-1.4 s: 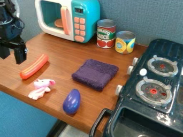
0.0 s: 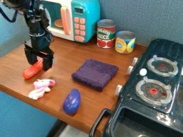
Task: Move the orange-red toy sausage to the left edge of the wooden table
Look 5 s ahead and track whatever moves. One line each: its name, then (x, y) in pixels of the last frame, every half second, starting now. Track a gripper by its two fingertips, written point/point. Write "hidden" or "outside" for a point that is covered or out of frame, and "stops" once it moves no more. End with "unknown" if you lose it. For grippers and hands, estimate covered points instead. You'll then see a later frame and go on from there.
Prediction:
orange-red toy sausage: (37, 66) (39, 67) (32, 62) (10, 54) (4, 55) (4, 59) (4, 61) (5, 62) stops
black robot gripper: (33, 64)/(46, 70) (36, 66)/(47, 71) (30, 62)/(40, 67) (7, 54)/(16, 59) (0, 55)/(8, 59) (0, 58)/(8, 62) (0, 60)/(6, 64) (0, 62)/(7, 66) (0, 53)/(10, 58) (8, 46)/(23, 52) (28, 49)/(44, 55)

